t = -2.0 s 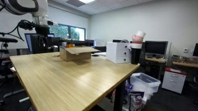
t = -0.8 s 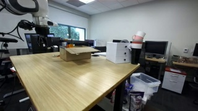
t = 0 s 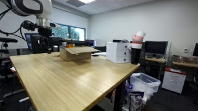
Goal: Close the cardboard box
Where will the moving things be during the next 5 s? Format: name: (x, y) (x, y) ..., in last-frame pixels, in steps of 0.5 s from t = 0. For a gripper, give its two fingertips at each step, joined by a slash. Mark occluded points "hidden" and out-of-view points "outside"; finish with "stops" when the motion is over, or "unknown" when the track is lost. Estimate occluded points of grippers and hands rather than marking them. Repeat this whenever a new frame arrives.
brown cardboard box: (77, 53) (77, 53) (78, 53) (80, 53) stops
gripper: (49, 54)/(44, 51) (51, 51)/(47, 49) (57, 50)/(53, 47) (73, 51)/(69, 48) (78, 48)/(74, 45) (81, 47)/(77, 43) (86, 42)/(82, 39) (92, 42)/(89, 37) (95, 48)/(92, 43) (100, 52)/(97, 46) (105, 53)/(103, 47)

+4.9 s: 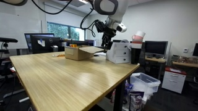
brown cardboard box: (81, 53) (81, 53) (81, 53) (80, 51) (79, 50) (78, 48) (77, 47) (76, 49) (76, 50) stops
gripper: (104, 53)/(102, 47) (103, 55)/(102, 51) (101, 57)/(101, 56) (96, 52)/(96, 51) (89, 44)/(89, 44) (83, 38)/(83, 38) (76, 36)/(76, 36) (69, 40)/(69, 40) (67, 44)/(67, 44) (67, 47)/(66, 47) (68, 46)/(68, 46)

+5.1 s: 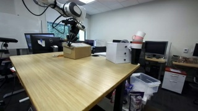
brown cardboard box: (77, 51) (78, 50) (78, 50) (78, 50) (78, 50) (78, 50) (78, 50) (78, 50) (78, 50) (79, 50) (81, 50)
gripper: (69, 46)/(69, 46) (72, 43)/(72, 43) (70, 39)/(70, 39) (66, 38)/(66, 38) (66, 39)/(66, 39) (69, 41)/(69, 41) (70, 43)/(69, 43) (69, 44)/(69, 44) (70, 45)/(69, 45) (72, 46)/(71, 46) (74, 46)/(74, 46)

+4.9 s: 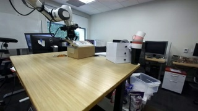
brown cardboard box: (81, 50) (82, 50) (84, 49) (85, 49) (86, 48) (85, 49) (85, 50) (85, 51) (85, 51) stops
gripper: (73, 46)/(73, 46) (75, 45)/(75, 45) (79, 44)/(79, 44) (81, 45)/(81, 45) (85, 43)/(85, 43) (81, 44)/(80, 44) (76, 36)/(76, 36) (80, 35)/(80, 35) (80, 41)/(80, 41) (80, 45)/(80, 45) (79, 47)/(79, 47)

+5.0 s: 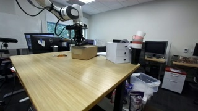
brown cardboard box: (84, 52) (82, 53) (79, 54) (79, 53) (79, 53) (79, 53) (79, 53) (79, 54) (77, 53) (75, 53) (74, 53)
gripper: (79, 47)/(79, 47) (74, 47)/(74, 47) (73, 47)/(73, 46) (71, 46)/(71, 46) (72, 43)/(72, 43) (77, 34)/(77, 34) (87, 41)/(87, 41) (80, 49)/(80, 49) (71, 48)/(71, 48) (66, 47)/(66, 47) (65, 47)/(65, 47)

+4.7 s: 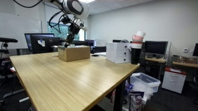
gripper: (66, 47)/(66, 47) (64, 47)/(64, 47) (65, 47)/(65, 46) (70, 45)/(67, 43) (75, 47)/(72, 46) (75, 48)/(74, 47) (74, 48)/(73, 48) (73, 48)/(73, 48) (74, 46)/(72, 46) (79, 37)/(72, 37) (84, 32)/(73, 33)

